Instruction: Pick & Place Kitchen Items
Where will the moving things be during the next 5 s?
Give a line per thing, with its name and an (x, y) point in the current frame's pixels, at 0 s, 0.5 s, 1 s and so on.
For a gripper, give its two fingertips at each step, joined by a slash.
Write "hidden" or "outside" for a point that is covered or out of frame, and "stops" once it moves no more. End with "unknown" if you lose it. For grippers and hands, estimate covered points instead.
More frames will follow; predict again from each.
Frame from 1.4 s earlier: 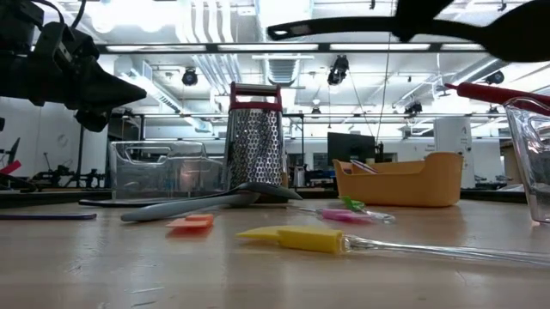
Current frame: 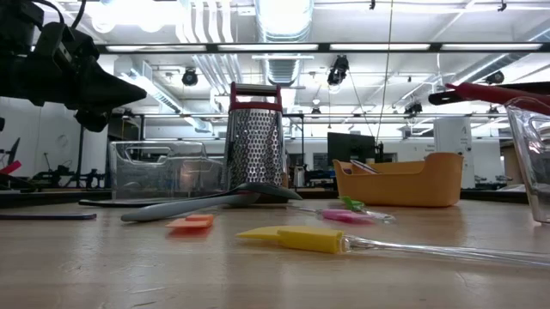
black solid spoon: (540, 93) (539, 98) (538, 103) stops
robot's right gripper: outside outside (517, 54)/(516, 54) (392, 64)/(393, 62) (311, 69)/(314, 66) (259, 75)/(264, 75) (242, 116)/(249, 114) (222, 163)/(229, 159) (229, 194)/(235, 190) (241, 201)/(243, 199) (247, 190)/(248, 189)

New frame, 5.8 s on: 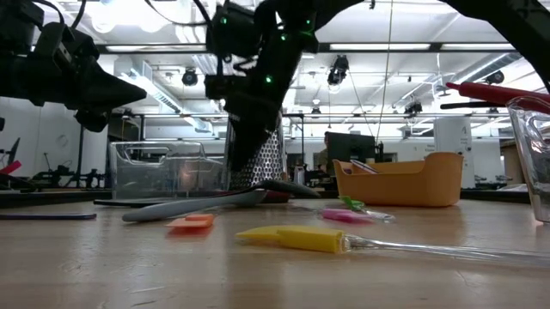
black slotted spoon: (207, 194) (209, 194) (214, 194) (219, 188) (232, 167) (280, 108) (363, 45) (448, 39) (522, 64) (542, 88) (543, 97)
robot's right gripper: (234, 171)/(235, 170) (240, 190)/(243, 187) (248, 201)/(251, 196) (253, 199)/(253, 198) (263, 172)/(263, 171) (294, 115)/(296, 116) (367, 48)/(370, 51) outside outside outside outside

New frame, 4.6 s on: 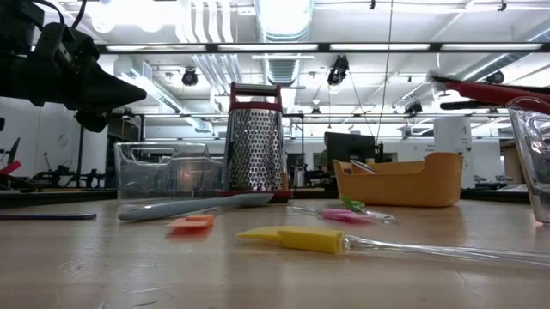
gray silicone spoon: (197, 206) (197, 206) (197, 206) (197, 206) (197, 206) (197, 206) (198, 206) (199, 205) (214, 182) (239, 144) (263, 106)
pink spatula with clear handle: (333, 214) (333, 214) (333, 214) (333, 214) (333, 214) (333, 214) (333, 214) (333, 214) (336, 214) (341, 215) (345, 216)
robot's right gripper: outside outside (503, 40)/(494, 44) (326, 56)/(326, 58) (273, 70)/(272, 73) (248, 100)/(246, 101) (231, 159)/(227, 155) (225, 203)/(218, 198) (228, 214)/(224, 210) (248, 187)/(247, 186) (263, 112)/(264, 113)

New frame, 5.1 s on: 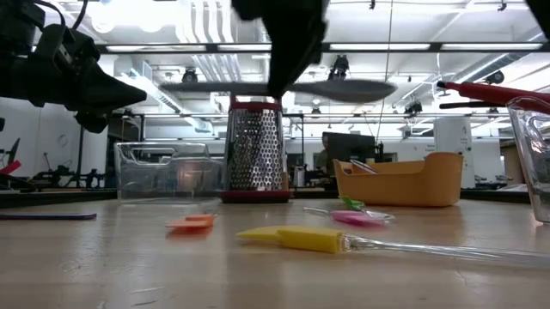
gray silicone spoon: (278, 89) (379, 52) (490, 50) (540, 72) (545, 71) stops
red-handled utensil: (531, 100) (531, 100) (531, 100) (531, 100) (540, 99) (546, 98) stops
clear plastic bin: (537, 159) (537, 159) (537, 159) (537, 159) (544, 156) (548, 154) stops
robot's left gripper: (142, 103)/(142, 102) (142, 104)/(142, 102) (142, 104)/(142, 103) (142, 104)/(142, 102) (142, 104)/(142, 102) (142, 104)/(142, 103) (142, 104)/(142, 102) (142, 104)/(142, 102) (142, 104)/(142, 102) (143, 100)/(143, 99) (146, 82)/(145, 80)
robot's right gripper: (274, 97)/(275, 99) (356, 59)/(358, 61) (476, 61)/(477, 64) outside outside outside outside/(527, 18) outside (296, 19)/(296, 19) (280, 45)/(280, 45) (278, 66)/(278, 66)

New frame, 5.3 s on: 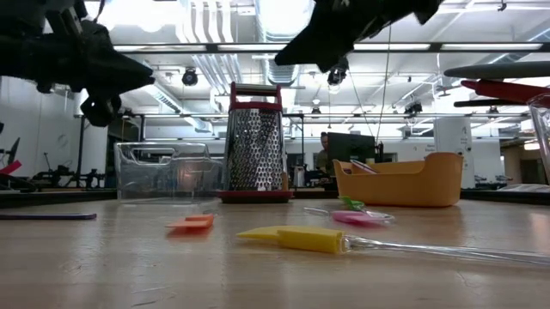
orange spatula with clear handle: (194, 220) (194, 220) (194, 220) (194, 220) (194, 220) (194, 220) (199, 220) (218, 221) (217, 221) (218, 222) (220, 224)
robot's left gripper: (154, 89)/(153, 81) (181, 98)/(179, 82) (199, 114)/(193, 102) (230, 123)/(222, 112) (237, 148)/(228, 142) (211, 164)/(188, 164) (213, 206)/(185, 212) (229, 213)/(199, 219) (214, 231)/(201, 234) (220, 221)/(213, 222) (220, 194)/(219, 194)
robot's right gripper: (275, 61)/(275, 61) (294, 71)/(294, 71) (371, 46)/(371, 46) (412, 44)/(412, 44) (431, 53)/(431, 54) (431, 58)/(430, 58) stops

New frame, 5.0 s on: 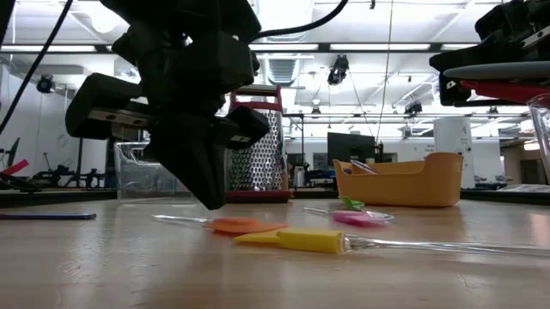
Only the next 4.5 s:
orange spatula with clear handle: (220, 224) (221, 224) (221, 223) (212, 218) (189, 174) (177, 101) (174, 73) (167, 81) (173, 123) (168, 157)
robot's left gripper: (220, 194)/(219, 194) (242, 180)/(216, 178) (256, 214)/(221, 221) (234, 242)/(227, 244) (216, 178)/(210, 178) (220, 93)/(218, 93) (201, 65)/(203, 65) (185, 74)/(188, 75) (185, 125)/(189, 125) (182, 155)/(186, 156)

